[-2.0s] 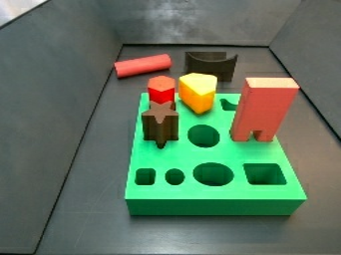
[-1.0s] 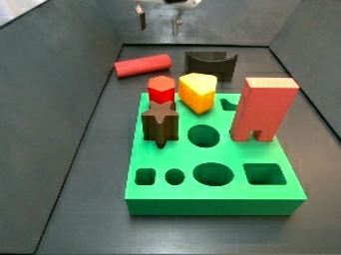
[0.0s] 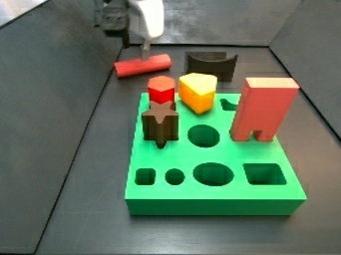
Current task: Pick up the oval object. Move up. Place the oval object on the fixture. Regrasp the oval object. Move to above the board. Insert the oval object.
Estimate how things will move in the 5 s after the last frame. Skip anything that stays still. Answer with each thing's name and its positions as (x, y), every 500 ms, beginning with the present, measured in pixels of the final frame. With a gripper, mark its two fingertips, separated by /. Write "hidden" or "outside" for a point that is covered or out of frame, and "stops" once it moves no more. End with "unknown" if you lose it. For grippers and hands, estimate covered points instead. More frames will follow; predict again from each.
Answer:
red oval peg: (143, 65) (143, 66) (144, 67) (145, 67) (146, 66) (147, 59) (146, 47) (145, 34) (144, 12) (139, 1) (144, 1)
gripper: (146, 60)/(129, 50) (139, 74)/(126, 61) (136, 83)/(126, 69) (134, 79)/(130, 72) (135, 78)/(131, 71) (135, 71)/(131, 65) (134, 58)/(130, 52) (134, 44)/(129, 39) (131, 24)/(126, 20) (131, 6)/(126, 3) (152, 5)/(141, 3)

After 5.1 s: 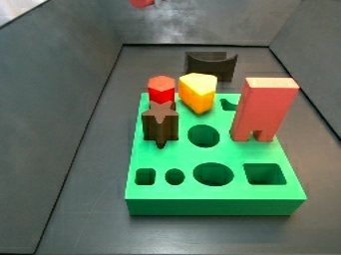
red oval peg: (145, 1) (160, 1) (178, 2) (191, 6) (202, 10) (210, 15) (212, 24) (210, 42) (210, 52) stops
gripper: (156, 5)/(144, 3) (173, 4)/(158, 3) (188, 6)/(172, 6) (204, 10)/(186, 11) (217, 10)/(199, 12) (228, 10)/(210, 10) (226, 21)/(209, 20) (223, 49)/(207, 48) (232, 59)/(197, 59) (238, 35)/(201, 36) (239, 13)/(199, 13)

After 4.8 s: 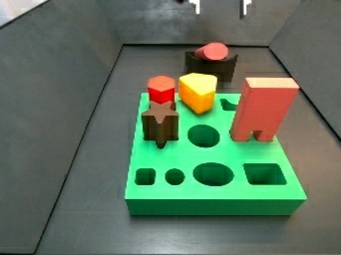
gripper: (242, 17)/(203, 17) (224, 15)/(184, 14) (201, 15)/(161, 14) (183, 49)/(147, 44) (181, 59)/(151, 48) (177, 61)/(157, 44) (174, 63)/(163, 41) (170, 64)/(169, 37) (178, 63)/(178, 36) (192, 63)/(192, 36) (205, 64)/(204, 36)

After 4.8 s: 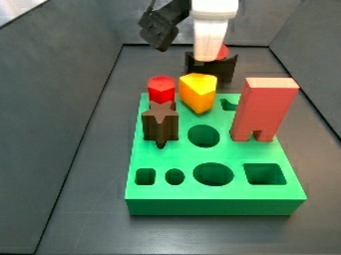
red oval peg: (211, 53) (211, 53) (211, 53) (211, 53) (211, 53) (211, 53) (211, 53) (211, 53) (211, 53) (210, 49) (208, 39)
gripper: (200, 64)/(199, 36) (210, 64)/(209, 36) (217, 64)/(216, 36) (219, 64)/(217, 37) (219, 64)/(217, 37) (219, 64)/(217, 37) (219, 64)/(217, 37) (219, 64)/(217, 37) (219, 64)/(217, 37) (219, 64)/(217, 37) (217, 45)/(216, 33)

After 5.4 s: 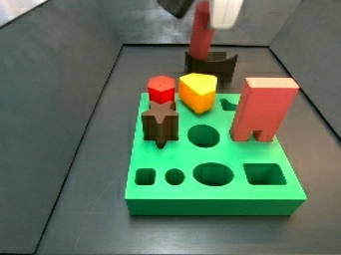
red oval peg: (204, 30) (198, 9) (192, 6) (186, 2) (170, 3) (150, 6) (146, 9) (151, 11) (156, 12) (169, 26) (180, 40)
gripper: (212, 27)/(211, 15) (208, 3)/outside outside outside outside outside outside outside outside outside outside

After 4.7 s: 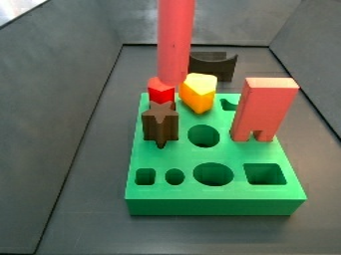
red oval peg: (176, 33) (182, 44) (188, 55) (188, 61) (197, 57) (216, 66) (223, 77) (231, 93) (237, 111) (231, 117) (227, 125)
gripper: outside outside outside (223, 10)/(190, 4) (231, 18)/(205, 9) (248, 43)/(228, 28) (253, 60)/(236, 41) (266, 81)/(250, 61) (263, 110)/(249, 86) (258, 112)/(245, 88) (253, 123)/(240, 97)

